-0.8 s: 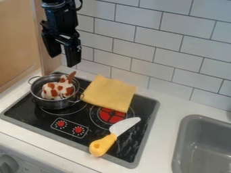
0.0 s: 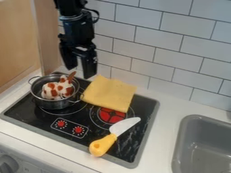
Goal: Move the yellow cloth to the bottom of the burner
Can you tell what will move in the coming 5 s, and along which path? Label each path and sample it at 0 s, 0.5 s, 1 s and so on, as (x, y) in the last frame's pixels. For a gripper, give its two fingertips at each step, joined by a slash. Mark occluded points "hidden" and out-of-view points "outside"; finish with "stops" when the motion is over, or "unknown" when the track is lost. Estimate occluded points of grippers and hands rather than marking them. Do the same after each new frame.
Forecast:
yellow cloth: (109, 94) (109, 94) (109, 94) (109, 94) (109, 94) (108, 95) (106, 100) (100, 110) (92, 123) (87, 129) (83, 133)
toy knife with yellow handle: (112, 137) (112, 137) (112, 137) (112, 137) (112, 137) (112, 137) (112, 139) (110, 145) (106, 158) (107, 160) (108, 161)
black robot gripper: (71, 68)/(90, 77) (83, 74)/(100, 83) (95, 80)/(111, 90) (107, 86)/(122, 96) (109, 88)/(124, 100) (108, 90)/(123, 101) (105, 94)/(121, 107) (99, 104)/(116, 118) (91, 116)/(110, 131) (85, 121)/(105, 135) (82, 124)/(101, 138)

